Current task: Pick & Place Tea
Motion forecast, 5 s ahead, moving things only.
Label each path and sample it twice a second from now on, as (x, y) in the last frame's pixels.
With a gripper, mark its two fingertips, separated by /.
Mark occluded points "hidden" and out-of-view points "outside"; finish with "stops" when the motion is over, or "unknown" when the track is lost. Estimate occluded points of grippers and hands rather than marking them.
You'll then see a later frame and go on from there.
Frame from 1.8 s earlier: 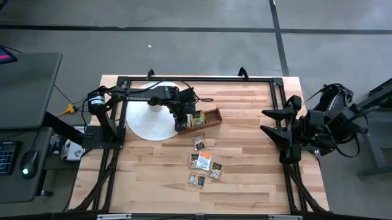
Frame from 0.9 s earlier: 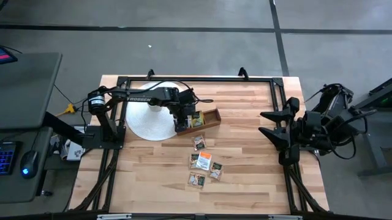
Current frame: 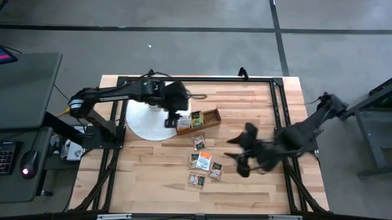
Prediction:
robot's left gripper: (183, 109)/(182, 117) (163, 117)/(163, 126) (152, 132)/(153, 141) (151, 135)/(152, 144) stops
robot's right gripper: (224, 153)/(226, 143) (221, 171)/(223, 162) (216, 170)/(218, 161) (214, 171)/(216, 163) (214, 173)/(216, 165) (215, 169)/(216, 166) (216, 164)/(216, 164) (222, 147)/(222, 147) (211, 116)/(211, 116) (208, 109)/(208, 109) (209, 113)/(209, 113)

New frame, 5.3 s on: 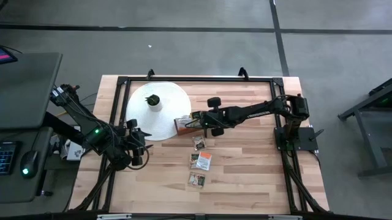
pink and black tea packet: (198, 142) (198, 142) (198, 142) (198, 142) (198, 142) (198, 142) (198, 142) (198, 143) (199, 144) (201, 149) (201, 158)
robot's left gripper: (152, 136)/(153, 145) (152, 136)/(153, 145) (152, 136)/(153, 145) (152, 136)/(153, 145) (151, 138)/(152, 147) (151, 138)/(152, 148) (151, 140)/(152, 149) (151, 140)/(152, 149) (151, 140)/(152, 149) (152, 140)/(152, 149) (170, 151)/(168, 161)
robot's right gripper: (210, 114)/(210, 114) (209, 115)/(209, 111) (202, 129)/(201, 124) (203, 145)/(201, 139) (203, 149)/(201, 139) (204, 150)/(202, 141) (205, 151)/(203, 143) (205, 147)/(205, 144) (205, 144)/(205, 144) (201, 152)/(201, 152) (203, 167)/(203, 167)

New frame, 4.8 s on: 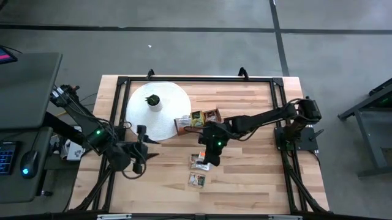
pink and black tea packet: (202, 157) (201, 158) (200, 159) (200, 159) (200, 159) (199, 159) (199, 159) (198, 161) (190, 145) (186, 132) (183, 125)
robot's left gripper: (161, 144)/(160, 153) (182, 157)/(179, 167) (190, 163)/(186, 172) (191, 161)/(188, 170) (194, 161)/(191, 170) (194, 162)/(193, 164) (194, 162)/(194, 162) (193, 161)/(193, 161) (187, 144)/(187, 144) (179, 129)/(179, 129) (177, 125)/(177, 125)
robot's right gripper: (203, 164)/(203, 164) (203, 168)/(203, 168) (204, 174)/(204, 174) (201, 170)/(201, 170) (200, 170)/(200, 170) (199, 169)/(199, 169) (200, 170)/(200, 170) (201, 167)/(201, 164) (199, 162)/(199, 157) (187, 149)/(187, 144) (183, 137)/(183, 134)

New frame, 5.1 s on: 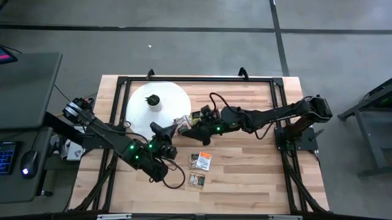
pink and black tea packet: (183, 124) (181, 121) (182, 120) (182, 119) (182, 120) (183, 121) (185, 122) (192, 120) (209, 112) (214, 105) (208, 106)
robot's left gripper: (177, 125)/(177, 125) (176, 124)/(176, 124) (177, 121)/(177, 121) (178, 120)/(178, 120) (178, 120)/(178, 120) (179, 121)/(179, 121) (175, 112)/(176, 118) (172, 108)/(173, 114) (177, 116)/(178, 123) (179, 127)/(180, 135) (179, 129)/(180, 137)
robot's right gripper: (182, 133)/(183, 130) (181, 123)/(183, 122) (182, 126)/(184, 124) (184, 125)/(186, 123) (187, 125)/(187, 124) (188, 125)/(188, 125) (190, 127)/(190, 127) (200, 123)/(200, 123) (215, 112)/(215, 112) (220, 103)/(220, 103) (216, 102)/(216, 102)

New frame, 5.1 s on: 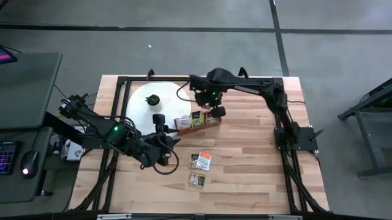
robot's left gripper: (180, 130)/(180, 138) (180, 133)/(180, 141) (180, 135)/(179, 143) (179, 137)/(178, 145) stops
robot's right gripper: (214, 103)/(214, 103) (220, 114)/(220, 114) (216, 114)/(216, 114) (216, 114)/(216, 114) (215, 114)/(215, 114) (216, 113)/(216, 113) (216, 111)/(216, 111) (217, 109)/(217, 109) (218, 111)/(218, 111) stops

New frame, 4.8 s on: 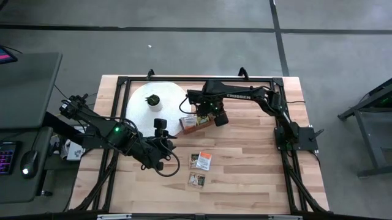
robot's right gripper: (220, 112)/(220, 112) (221, 110)/(221, 110) (221, 110)/(221, 109) (221, 111)/(219, 105) (214, 109)/(214, 103) (209, 123)/(209, 122) (219, 116)/(219, 116) (215, 117)/(215, 117) (211, 119)/(211, 119) (214, 113)/(214, 113) (216, 113)/(216, 113)

